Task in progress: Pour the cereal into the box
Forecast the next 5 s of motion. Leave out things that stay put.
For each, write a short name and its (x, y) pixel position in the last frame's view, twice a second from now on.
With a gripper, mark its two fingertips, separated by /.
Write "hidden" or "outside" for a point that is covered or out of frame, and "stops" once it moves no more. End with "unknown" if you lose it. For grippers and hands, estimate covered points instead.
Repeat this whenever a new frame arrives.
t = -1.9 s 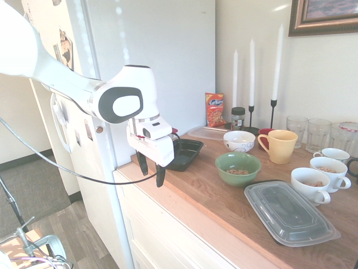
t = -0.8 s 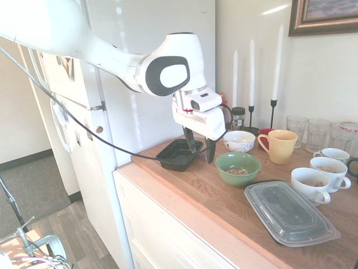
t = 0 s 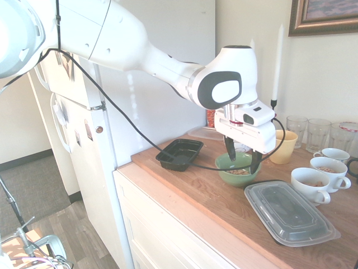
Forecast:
green bowl: (238, 169) (238, 169) (238, 169) (239, 168) (240, 167) (241, 166) (243, 165) (244, 163) (245, 163) (244, 154) (230, 141)
cereal: (237, 173) (237, 173) (237, 173) (238, 172) (240, 172) (241, 171) (242, 170) (243, 168) (244, 168) (245, 159) (231, 146)
gripper: (254, 172)/(235, 160) (264, 177)/(245, 165) (266, 174)/(247, 164) (267, 175)/(248, 165) (267, 179)/(249, 168) (267, 177)/(252, 168) (264, 177)/(256, 172) (259, 175)/(257, 174) (259, 171)/(257, 170) (262, 161)/(261, 160) (251, 140)/(249, 139)

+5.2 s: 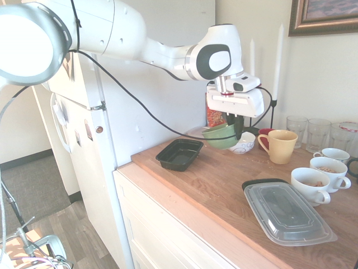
green bowl: (221, 136) (207, 133) (198, 131) (197, 131) (196, 131) (196, 131) (196, 131) (193, 126) (191, 125) (190, 124) (193, 128)
cereal: (222, 141) (209, 138) (200, 137) (198, 139) (193, 143) (181, 157) stops
gripper: (236, 137)/(235, 136) (213, 128)/(212, 128) (210, 124)/(209, 125) (207, 124)/(206, 125) (202, 117)/(201, 118) (200, 114)/(200, 116) (198, 114)/(198, 115) (195, 108)/(195, 109) (193, 107)/(193, 108) (194, 111)/(194, 112) (206, 119)/(205, 120)

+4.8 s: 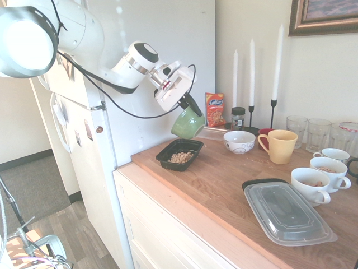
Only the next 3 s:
green bowl: (189, 123) (198, 135) (208, 146) (215, 153) (223, 159) (228, 159) (229, 159)
gripper: (199, 114)/(198, 114) (212, 130)/(211, 130) (222, 153)/(221, 153) (228, 164)/(227, 163) (237, 167)/(236, 166) (241, 169)/(240, 168) (242, 170)/(241, 169)

